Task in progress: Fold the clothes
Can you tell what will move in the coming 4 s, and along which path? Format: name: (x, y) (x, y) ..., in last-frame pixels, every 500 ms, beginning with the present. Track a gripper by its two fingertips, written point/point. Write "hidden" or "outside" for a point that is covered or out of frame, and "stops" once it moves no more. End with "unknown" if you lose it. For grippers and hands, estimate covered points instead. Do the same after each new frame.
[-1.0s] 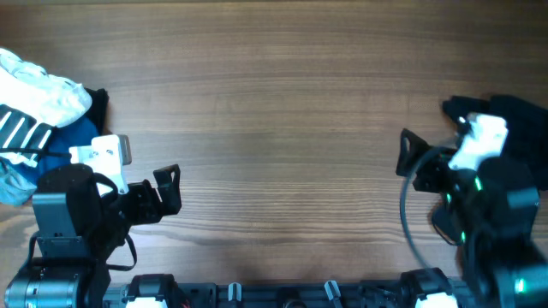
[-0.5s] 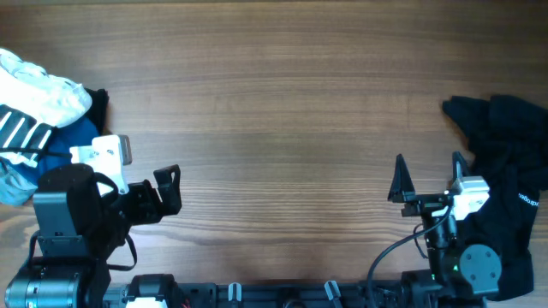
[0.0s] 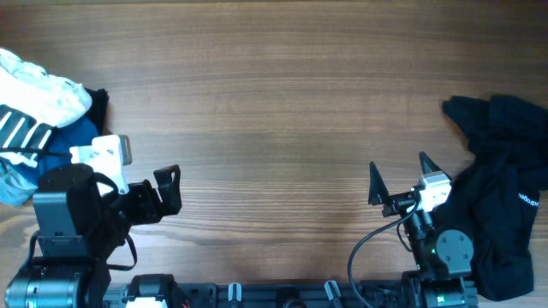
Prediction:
robot's left gripper: (126, 175)/(177, 169) (126, 175)/(177, 169) (126, 175)/(177, 169) (132, 182)/(180, 177) (140, 159)/(186, 160) (150, 162)/(195, 166) stops

